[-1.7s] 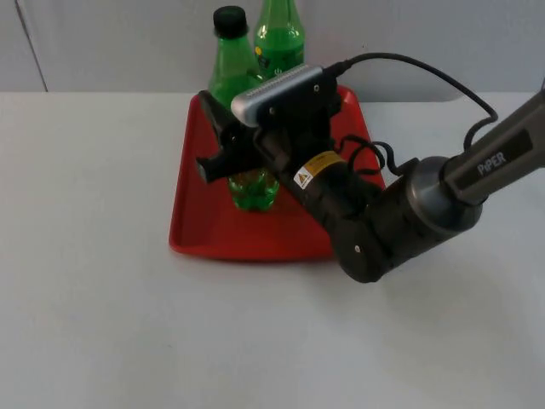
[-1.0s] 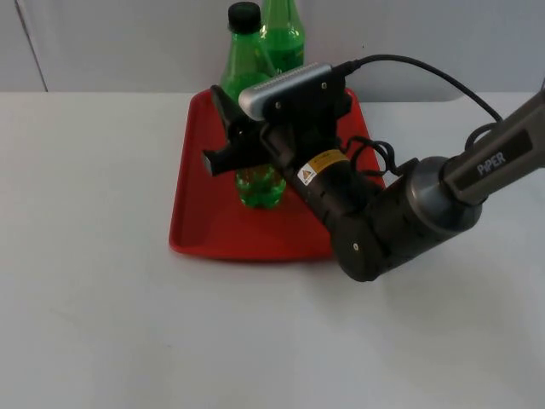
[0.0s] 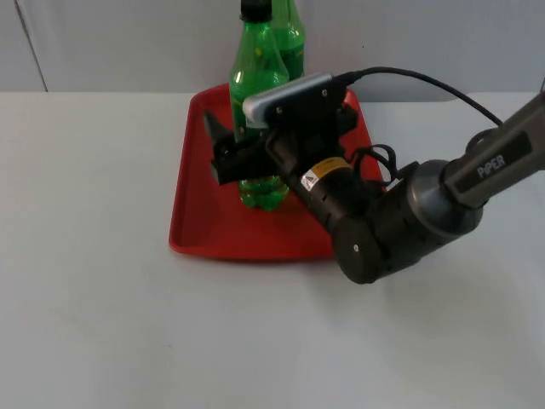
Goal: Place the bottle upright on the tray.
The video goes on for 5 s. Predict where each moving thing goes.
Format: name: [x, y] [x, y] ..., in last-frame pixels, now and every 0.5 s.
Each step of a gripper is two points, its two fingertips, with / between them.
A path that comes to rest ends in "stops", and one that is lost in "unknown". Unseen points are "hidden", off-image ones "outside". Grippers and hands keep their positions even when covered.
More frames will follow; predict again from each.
robot's right gripper: [219, 118]/[283, 95] [239, 138]/[303, 113] [255, 138]/[321, 112] [257, 146]/[323, 120] [269, 158]/[334, 128] [289, 167]/[356, 134] [315, 153]/[384, 118] [369, 129]/[440, 90] [487, 130]/outside outside outside

